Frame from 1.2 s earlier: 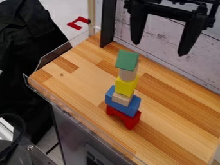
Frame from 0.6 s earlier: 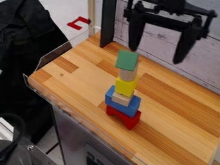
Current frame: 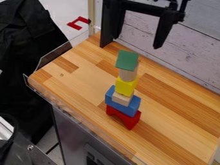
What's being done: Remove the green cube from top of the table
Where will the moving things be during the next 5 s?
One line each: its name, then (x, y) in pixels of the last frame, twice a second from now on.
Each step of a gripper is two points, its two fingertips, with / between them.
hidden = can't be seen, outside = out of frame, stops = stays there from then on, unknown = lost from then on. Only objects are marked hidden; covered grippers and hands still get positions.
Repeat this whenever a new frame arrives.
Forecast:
green wooden block: (127, 60) (127, 60) (127, 60) (126, 61) (126, 54) (150, 51) (184, 67) (193, 91) (189, 108) (187, 114) (184, 121)
black robot gripper: (115, 39)/(156, 48) (107, 47)/(143, 54) (108, 54)/(144, 60) (113, 60)/(139, 65) (114, 54)/(138, 59) (137, 51)/(162, 57) (171, 65)/(196, 73) (181, 90)/(205, 98) (178, 106)/(200, 114) (175, 106)/(200, 115) (171, 105)/(201, 116)

